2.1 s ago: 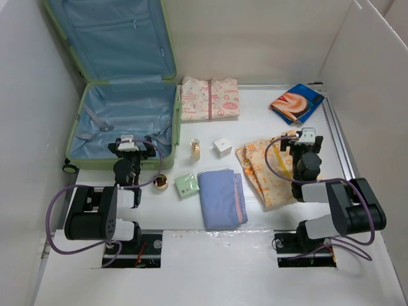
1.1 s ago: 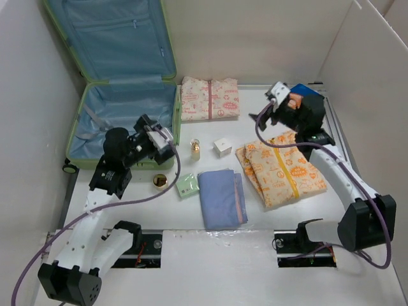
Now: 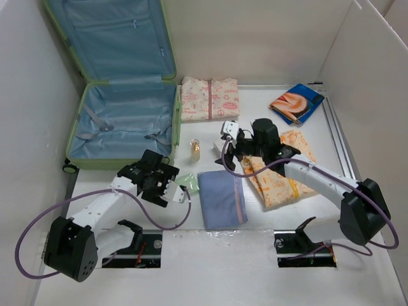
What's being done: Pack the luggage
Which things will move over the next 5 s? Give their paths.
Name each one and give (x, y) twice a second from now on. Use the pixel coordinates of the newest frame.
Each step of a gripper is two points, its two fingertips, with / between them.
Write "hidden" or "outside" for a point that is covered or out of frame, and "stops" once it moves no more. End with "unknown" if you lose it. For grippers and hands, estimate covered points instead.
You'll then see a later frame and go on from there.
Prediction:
robot's left gripper: (166, 171)/(157, 194) (167, 174)/(157, 192) (165, 178)/(159, 190) (173, 155)/(173, 169) (162, 98)/(173, 103) (155, 105)/(165, 107) (159, 105)/(170, 107) (153, 91)/(172, 95) (185, 106)/(193, 125) (195, 139)/(201, 157) (197, 146)/(199, 152)
robot's right gripper: (214, 161)/(220, 139) (215, 162)/(221, 141) (217, 163)/(224, 142) (216, 158)/(223, 137) (228, 119)/(242, 102) (234, 120)/(249, 108) (234, 120)/(248, 107) (232, 119)/(246, 106) (234, 126)/(247, 111) (234, 140)/(247, 123) (235, 138)/(249, 121)

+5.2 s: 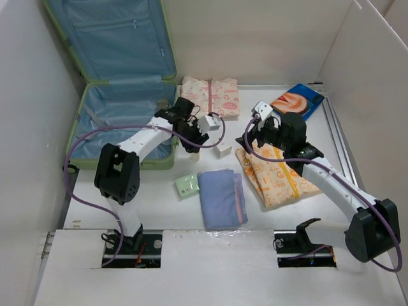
frosted bottle with gold cap: (195, 150) (181, 108) (157, 95) (152, 100) (147, 105) stops
robot's left gripper: (196, 145)/(199, 151) (180, 93)/(185, 98) (144, 89)/(150, 91) (143, 96)/(149, 97) (139, 102)/(146, 100) (122, 103)/(139, 101) (140, 71)/(157, 88) (196, 156)/(198, 176) (185, 171)/(191, 191) (187, 172)/(192, 193) (184, 175)/(190, 195)
robot's right gripper: (235, 138)/(249, 121) (232, 136)/(245, 119) (221, 123)/(233, 107) (217, 121)/(228, 106) (217, 121)/(228, 105) (219, 121)/(231, 107) (224, 129)/(238, 117) (239, 144)/(254, 133) (241, 158)/(258, 147) (243, 155)/(260, 144) (244, 155)/(262, 144)

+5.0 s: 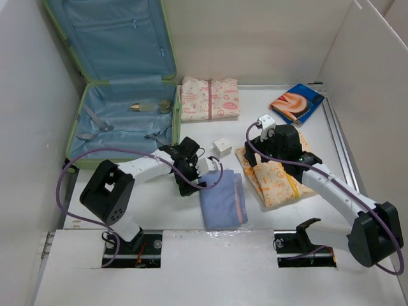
flat green box: (187, 185) hidden hidden (116, 110) (117, 107) (122, 107) (127, 106) stops
small white box: (222, 147) (222, 147) (222, 147) (222, 147) (222, 147) (222, 147) (222, 147) (222, 147) (222, 147) (222, 147) (212, 134)
robot's left gripper: (185, 174)/(190, 194) (184, 171)/(190, 187) (151, 97)/(168, 104) (110, 109)/(126, 110) (110, 107)/(126, 108) (119, 108)/(134, 108) (121, 106)/(138, 108) (118, 99)/(137, 101) (162, 71)/(181, 86) (221, 134)/(229, 151) (222, 138)/(227, 147)
robot's right gripper: (244, 155)/(262, 145) (245, 155)/(262, 144) (239, 148)/(255, 136) (236, 135)/(252, 123) (236, 135)/(252, 124) (236, 136)/(252, 125) (236, 136)/(252, 125) (236, 135)/(252, 124) (240, 130)/(257, 119) (278, 129)/(299, 125) (282, 143)/(303, 142)

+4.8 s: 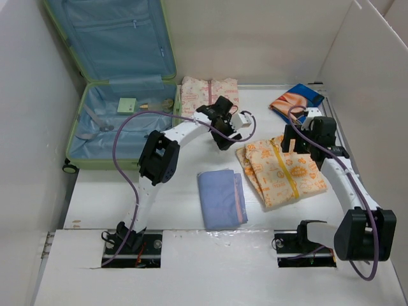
small white box: (222, 147) (193, 110) (126, 94) hidden hidden (110, 105) stops
folded periwinkle cloth: (222, 199) (222, 199) (222, 199) (222, 199) (222, 199) (222, 199) (222, 199) (222, 199) (222, 199) (224, 198) (218, 164)
robot's left gripper: (222, 137)/(227, 149) (207, 110)/(215, 117) (105, 80)/(118, 81) (106, 98)/(117, 98) (106, 100)/(117, 100) (100, 100)/(120, 100) (153, 67)/(171, 84) (217, 154)/(217, 170) (222, 167)/(222, 184) (224, 179)/(224, 181) (212, 143)/(213, 145)
robot's right gripper: (282, 144)/(302, 143) (279, 139)/(299, 138) (254, 126)/(273, 122) (246, 128)/(265, 122) (244, 124)/(263, 117) (243, 124)/(261, 117) (256, 125)/(275, 119) (264, 131)/(284, 125) (263, 141)/(284, 135) (265, 141)/(287, 136) (267, 135)/(290, 129)

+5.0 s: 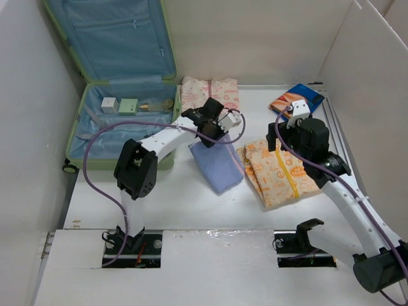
folded periwinkle cloth: (217, 163) (175, 105) (137, 102) (133, 106) (126, 107) (123, 107) stops
robot's left gripper: (212, 143)/(213, 145) (173, 92)/(176, 94) (126, 92)/(129, 93) (122, 102)/(125, 102) (110, 103)/(112, 103) (103, 100)/(105, 100) (87, 102)/(109, 101) (76, 85)/(101, 86) (90, 82)/(115, 85) (92, 81)/(116, 84) (93, 81)/(118, 83)
robot's right gripper: (267, 135)/(290, 129) (266, 127)/(289, 120) (257, 108)/(279, 99) (251, 106)/(272, 96) (246, 109)/(267, 99) (247, 109)/(268, 98) (270, 99)/(291, 93) (309, 104)/(326, 112) (297, 102)/(310, 114) (296, 105)/(308, 118) (296, 106)/(297, 107)

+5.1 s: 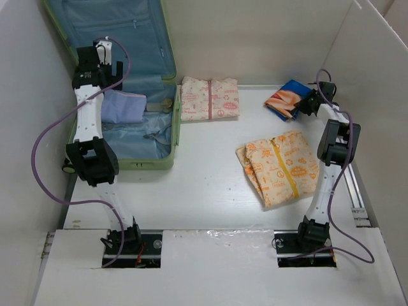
blue and orange folded scarf: (289, 100) (276, 100) (264, 100) (242, 105) (229, 104) (226, 105) (199, 98) (160, 89) (149, 108) (151, 108) (157, 106)
robot's left gripper: (94, 81)/(119, 84) (138, 84)/(159, 92) (185, 100)/(199, 111) (207, 111)/(217, 119) (211, 116)/(216, 118) (217, 114)/(220, 115) (195, 108)/(195, 107) (151, 93)/(153, 93) (137, 111)/(139, 111) (141, 111)/(143, 111) (149, 110)/(151, 110)
robot's right gripper: (296, 106)/(296, 106) (282, 101)/(283, 102) (272, 97)/(273, 97) (247, 101)/(248, 100) (235, 102)/(236, 101) (229, 104)/(230, 103) (205, 101)/(205, 100) (165, 95)/(167, 95) (158, 110)/(171, 111) (205, 97)/(223, 92) (211, 104)/(228, 99)

